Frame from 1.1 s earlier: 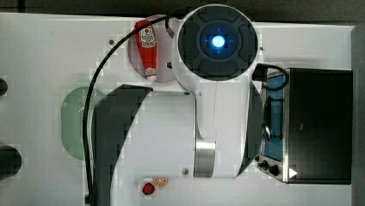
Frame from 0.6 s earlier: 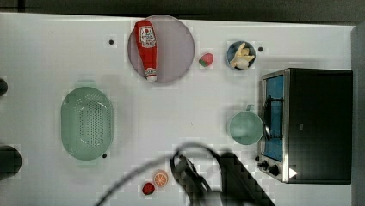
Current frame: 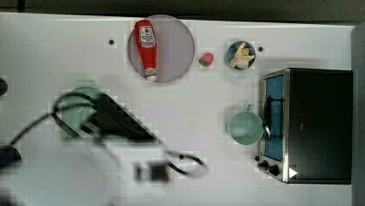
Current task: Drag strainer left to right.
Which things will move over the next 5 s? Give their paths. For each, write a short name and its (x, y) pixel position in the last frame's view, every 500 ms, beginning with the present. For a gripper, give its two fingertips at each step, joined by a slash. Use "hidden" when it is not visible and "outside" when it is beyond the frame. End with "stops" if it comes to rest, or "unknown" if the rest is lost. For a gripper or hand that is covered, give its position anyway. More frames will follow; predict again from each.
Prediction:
green oval strainer: (87, 122) (87, 122) (87, 122) (87, 122) (88, 123) (91, 123) (104, 124) (126, 122) (145, 120) (163, 120) (182, 119)
gripper: (148, 151)/(115, 121) (96, 156)/(78, 134) (77, 143)/(67, 118) (91, 142)/(89, 118) (104, 141)/(103, 118) (108, 135)/(108, 112) (124, 141)/(125, 118) (142, 134)/(144, 112) (161, 131)/(163, 109) (178, 130)/(180, 107) (194, 127)/(194, 104)

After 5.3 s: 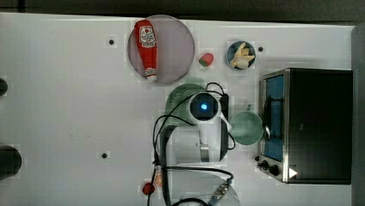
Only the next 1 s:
green oval strainer: (192, 119) (202, 122) (204, 123)
gripper: (204, 130)/(205, 106) (217, 133)/(217, 110) (213, 133)/(207, 111)

